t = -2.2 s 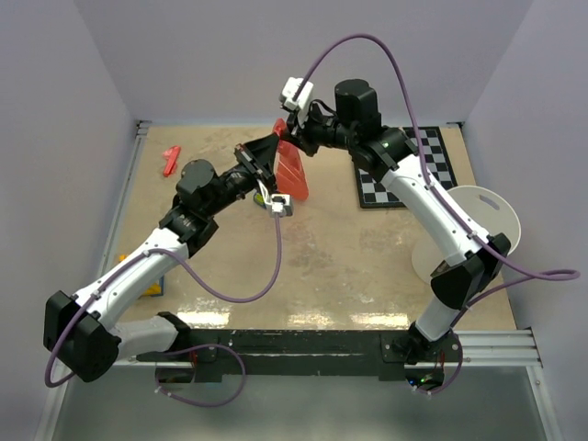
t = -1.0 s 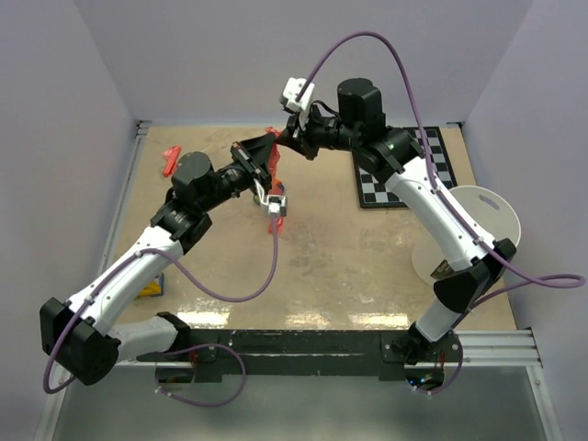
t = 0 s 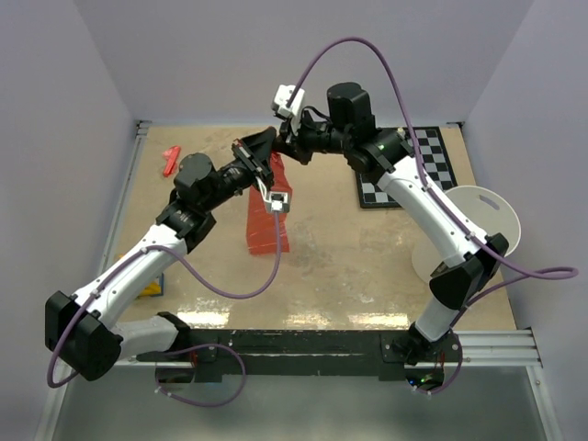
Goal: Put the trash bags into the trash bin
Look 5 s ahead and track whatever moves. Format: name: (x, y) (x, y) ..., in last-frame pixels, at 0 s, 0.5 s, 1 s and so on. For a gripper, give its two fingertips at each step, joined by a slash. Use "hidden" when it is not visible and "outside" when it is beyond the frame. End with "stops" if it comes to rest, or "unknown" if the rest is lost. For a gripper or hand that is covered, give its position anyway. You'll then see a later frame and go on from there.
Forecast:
unrolled red trash bag: (268, 209) (297, 197) (264, 196) (263, 186) (265, 185) (268, 187) (264, 193) (263, 196) (261, 199) (259, 201) (264, 198)
robot's left gripper: (276, 131)/(276, 131) (273, 140)/(273, 140) (270, 132)/(270, 132) (266, 132)/(266, 132) (271, 132)/(271, 132) (274, 136)/(274, 136) (272, 126)/(272, 126) (275, 137)/(275, 137) (268, 141)/(268, 141) (270, 138)/(270, 138) (269, 130)/(269, 130)
robot's right gripper: (271, 146)/(271, 146) (279, 133)/(279, 133) (275, 149)/(276, 147) (279, 143)/(287, 126) (271, 138)/(271, 138) (273, 146)/(273, 146) (271, 144)/(271, 144) (270, 144)/(270, 144) (269, 140)/(269, 140) (272, 142)/(272, 142) (265, 152)/(265, 152)

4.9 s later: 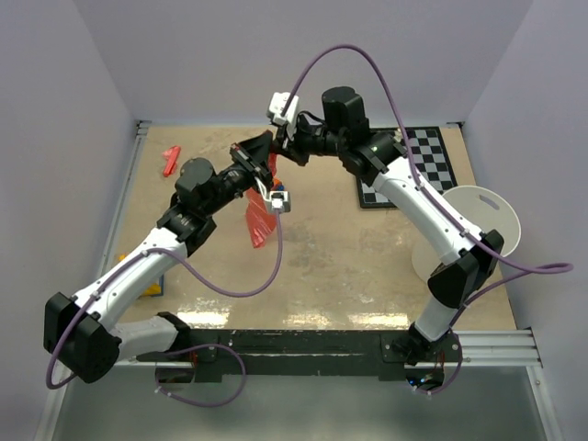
unrolled red trash bag: (263, 200) (273, 185) (269, 195) (274, 189) (266, 194) (265, 192) (275, 189) (274, 191) (276, 196) stops
robot's left gripper: (272, 134)/(272, 134) (273, 138)/(273, 138) (270, 137)/(270, 137) (271, 130)/(271, 130) (263, 130)/(263, 130) (264, 122)/(264, 122) (240, 126)/(247, 135) (273, 159)/(276, 166) (278, 145)/(284, 156) (286, 148)/(289, 157) (289, 159)/(289, 159)
robot's right gripper: (268, 148)/(268, 148) (274, 131)/(274, 131) (271, 132)/(271, 132) (271, 131)/(271, 131) (264, 132)/(264, 132) (263, 137)/(263, 137) (289, 154)/(289, 153) (283, 155)/(284, 154) (285, 160)/(285, 159) stops

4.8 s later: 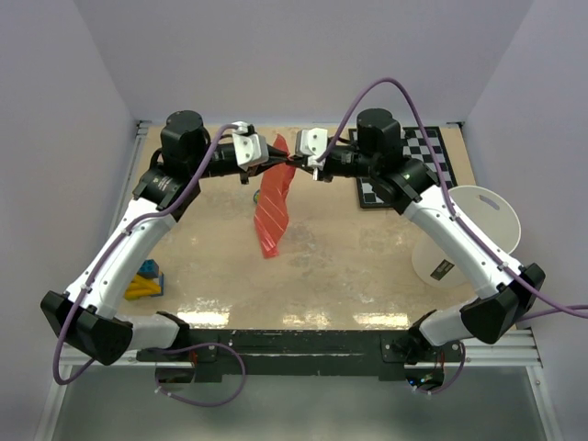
robot's left gripper: (289, 156)/(289, 158) (287, 157)/(287, 157) (284, 160)/(284, 160) (282, 153)/(282, 153) (280, 155)/(280, 155) (278, 155)/(278, 155) (276, 152)/(276, 152) (276, 149)/(276, 149) (273, 147)/(273, 147) (269, 147)/(269, 147) (275, 144)/(278, 151)
robot's right gripper: (285, 163)/(285, 161) (288, 166)/(289, 154) (290, 152)/(292, 135) (281, 164)/(280, 147) (289, 144)/(290, 127) (297, 122)/(301, 108) (278, 156)/(278, 140) (275, 156)/(274, 149) (276, 150)/(276, 150) stops

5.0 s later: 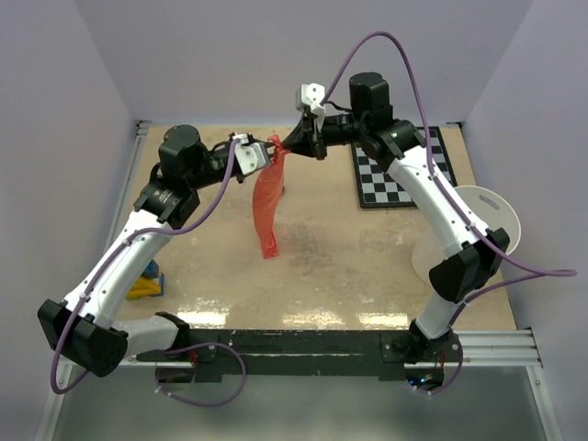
unrolled red trash bag: (267, 194) (269, 195) (271, 196) (270, 197) (271, 201) (273, 203) (275, 204) (277, 206) (273, 205) (269, 204) (267, 206)
robot's left gripper: (275, 144)/(278, 151) (279, 146)/(281, 151) (276, 148)/(276, 148) (272, 145)/(272, 147) (277, 147)/(279, 151) (276, 149)/(276, 149) (273, 151)/(273, 151) (273, 149)/(273, 149) (272, 145)/(272, 145) (252, 148)/(252, 148) (259, 148)/(259, 148)
robot's right gripper: (278, 148)/(278, 148) (277, 149)/(277, 149) (281, 150)/(281, 150) (280, 151)/(280, 151) (278, 155)/(278, 155) (286, 147)/(286, 147) (286, 152)/(287, 138) (278, 168)/(278, 147) (273, 151)/(273, 151) (273, 152)/(273, 152) (268, 167)/(268, 144)

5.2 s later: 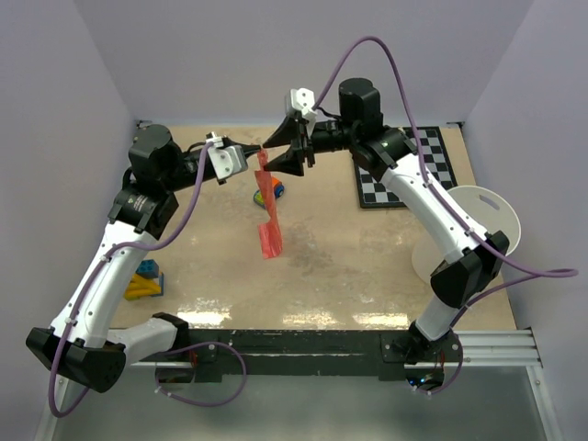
robot's left gripper: (260, 147)/(260, 147) (260, 147)/(260, 147) (256, 149)/(256, 149) (250, 151)/(250, 151) (256, 152)/(256, 152) (256, 149)/(256, 149) (253, 150)/(253, 150) (251, 158)/(251, 158) (251, 160)/(251, 160) (250, 155)/(250, 155) (253, 152)/(253, 152)
robot's right gripper: (265, 166)/(264, 146) (263, 150)/(263, 150) (272, 146)/(272, 146) (288, 139)/(292, 126) (258, 165)/(258, 142) (257, 153)/(257, 151) (271, 142)/(271, 142) (279, 129)/(279, 129) (260, 144)/(266, 125) (262, 170)/(261, 151) (253, 167)/(252, 159)

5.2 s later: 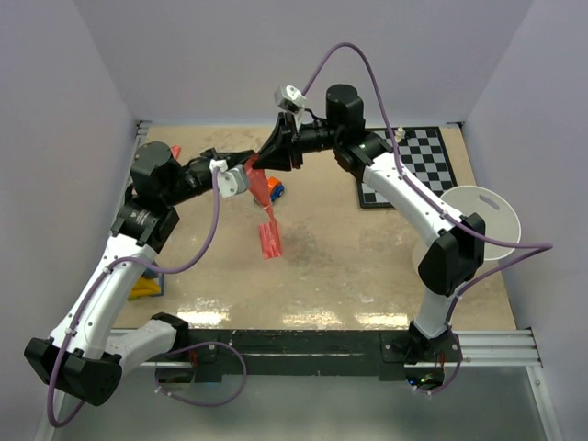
unrolled red trash bag: (264, 205) (268, 200) (272, 194) (281, 187) (290, 187) (290, 187) (288, 186) (284, 183) (279, 183) stops
robot's left gripper: (253, 151)/(253, 151) (250, 152)/(250, 152) (249, 159)/(249, 159) (237, 127)/(250, 145) (263, 130)/(271, 143) (280, 128)/(284, 140) (285, 129)/(287, 133) (282, 127)/(282, 127) (259, 122)/(259, 122) (257, 126)/(257, 126) (260, 129)/(260, 129)
robot's right gripper: (253, 165)/(252, 161) (261, 153)/(261, 153) (269, 139)/(269, 139) (285, 134)/(285, 134) (293, 130)/(293, 130) (290, 132)/(290, 132) (289, 134)/(289, 134) (289, 135)/(289, 135) (285, 148)/(291, 135) (260, 144)/(272, 123) (260, 134)/(262, 130)

